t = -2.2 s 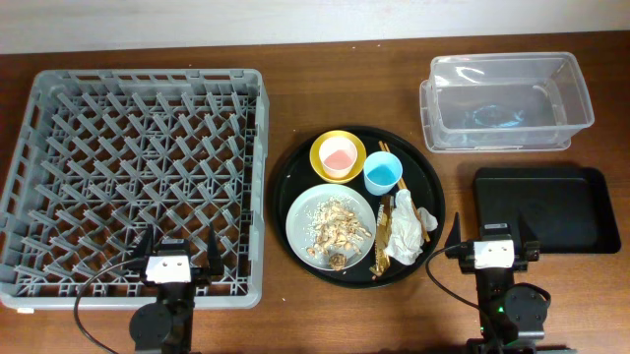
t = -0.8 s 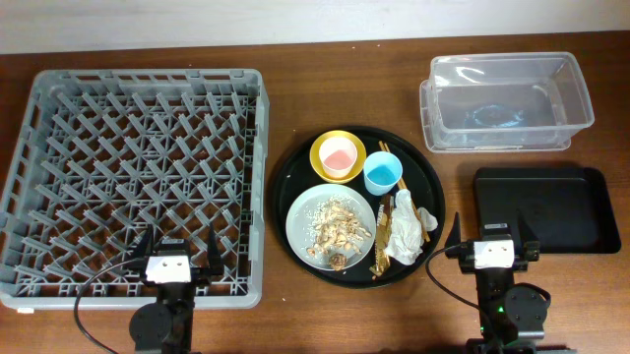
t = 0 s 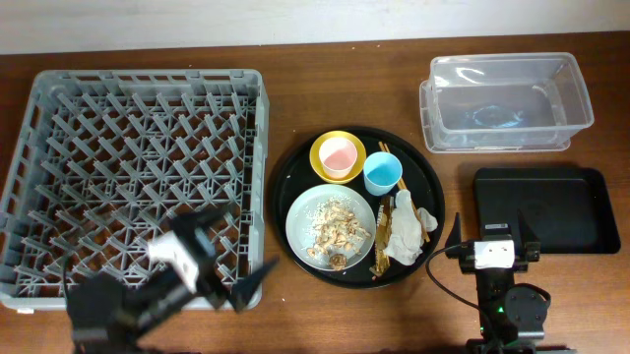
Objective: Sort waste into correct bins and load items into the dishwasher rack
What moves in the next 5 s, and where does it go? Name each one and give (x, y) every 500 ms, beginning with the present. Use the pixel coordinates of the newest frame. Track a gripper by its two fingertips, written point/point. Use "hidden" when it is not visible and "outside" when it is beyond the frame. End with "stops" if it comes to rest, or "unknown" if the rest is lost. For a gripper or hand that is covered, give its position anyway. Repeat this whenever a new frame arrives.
pink cup: (338, 156) (338, 156) (338, 156) hidden hidden hidden (319, 108) (122, 113) (150, 142) (139, 146) (133, 152)
left gripper: (232, 206)/(277, 261) (276, 184)/(308, 219) (320, 162)/(340, 178) (330, 159)/(347, 172) (331, 162)/(347, 175) (332, 164)/(348, 178) (317, 106)/(331, 116) (122, 90)/(106, 108) (144, 122)/(134, 134) (130, 130)/(120, 142) (125, 136)/(115, 147)

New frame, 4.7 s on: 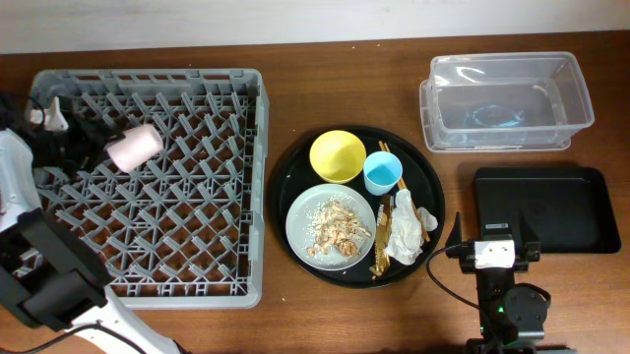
pink cup: (135, 148) (132, 154) (129, 161) (126, 168) stops
blue cup: (382, 173) (382, 173) (382, 173) (382, 173) (382, 173) (382, 173) (382, 173) (382, 173) (382, 173) (265, 145) (178, 154)
left gripper: (124, 134)/(114, 146) (126, 137)/(115, 148) (128, 140)/(117, 149) (130, 144)/(118, 151) (151, 107)/(136, 126) (284, 135)/(290, 151) (370, 167)/(389, 178) (377, 174)/(392, 184) (384, 181)/(396, 190) (266, 138)/(260, 149) (176, 136)/(162, 148)

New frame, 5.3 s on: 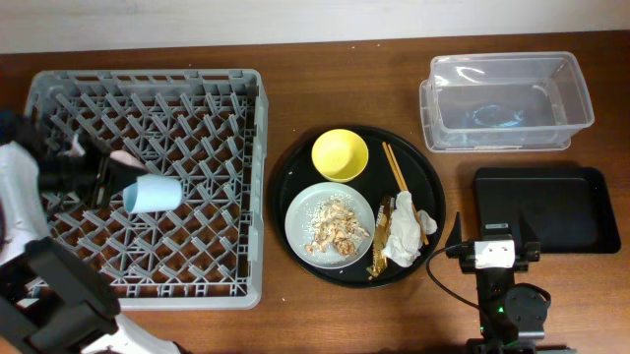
blue cup: (153, 194) (143, 194) (130, 197) (122, 211) hidden (120, 218) (120, 218) (120, 218) hidden hidden hidden
yellow bowl: (340, 155) (340, 155) (340, 155) (340, 155) (340, 155) (340, 155) (340, 155) (340, 154) (282, 117) (200, 70) (184, 73)
left gripper: (148, 172)/(136, 184) (131, 176)/(123, 188) (117, 181)/(108, 202) (82, 179)/(73, 201) (182, 143)/(174, 160) (312, 145)/(318, 158) (350, 165)/(364, 174) (356, 168)/(367, 176) (298, 115)/(299, 124) (212, 47)/(201, 58) (184, 51)/(176, 59)

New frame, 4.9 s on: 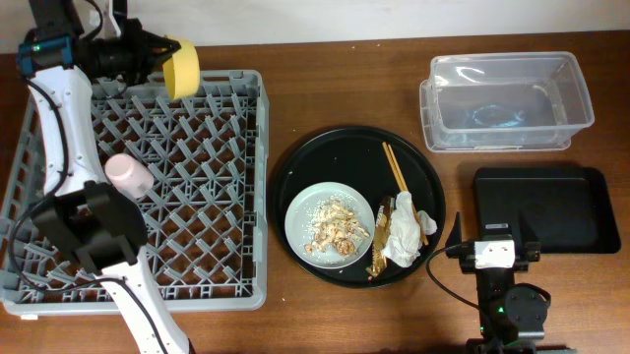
yellow bowl: (181, 67) (192, 91) (165, 97) (148, 133) stops
left gripper: (180, 44)/(173, 52) (193, 69)/(185, 78) (158, 76)/(150, 88) (104, 110)/(92, 128) (166, 83)/(147, 98) (244, 77)/(231, 91) (297, 127)/(297, 140) (350, 177)/(362, 189) (317, 161)/(326, 175) (214, 99)/(204, 118) (163, 112)/(132, 126)

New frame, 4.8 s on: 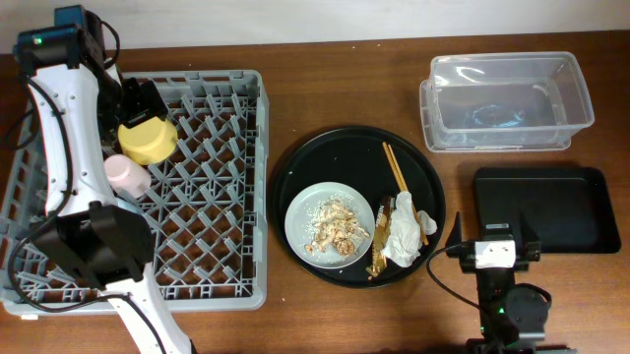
crumpled white napkin: (407, 230) (407, 230) (407, 230) (407, 230) (407, 230) (405, 231) (415, 216) (465, 138) (483, 95) (466, 101) (466, 101)
wooden chopstick: (404, 194) (404, 194) (404, 194) (404, 194) (404, 194) (404, 194) (402, 194) (394, 195) stops
right gripper: (457, 213)/(521, 213) (444, 244)/(510, 204) (420, 177)/(433, 148) (400, 234)/(404, 201) (394, 223)/(396, 195) (393, 222)/(401, 208) (404, 206)/(416, 201) (465, 128)/(465, 117) (497, 83)/(487, 69) (467, 117)/(460, 106) (413, 193)/(421, 189)

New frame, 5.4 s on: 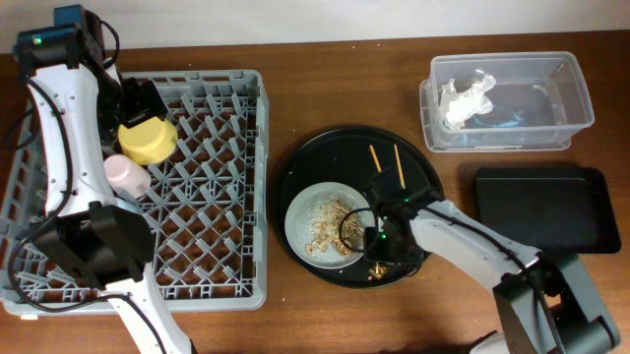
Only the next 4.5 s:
gold wrapper: (382, 239) (390, 232) (450, 177) (499, 134) stops
grey plate with food scraps: (331, 226) (331, 226) (331, 226) (331, 226) (331, 226) (331, 226) (331, 226) (331, 226) (340, 222) (355, 215)
right gripper: (370, 254)/(390, 256) (382, 240)/(391, 240) (443, 163)/(436, 151) (492, 102)/(472, 81) outside (620, 157)/(589, 105) (465, 163)/(450, 121) (354, 197)/(355, 173) (341, 206)/(343, 191) (329, 189)/(326, 175)

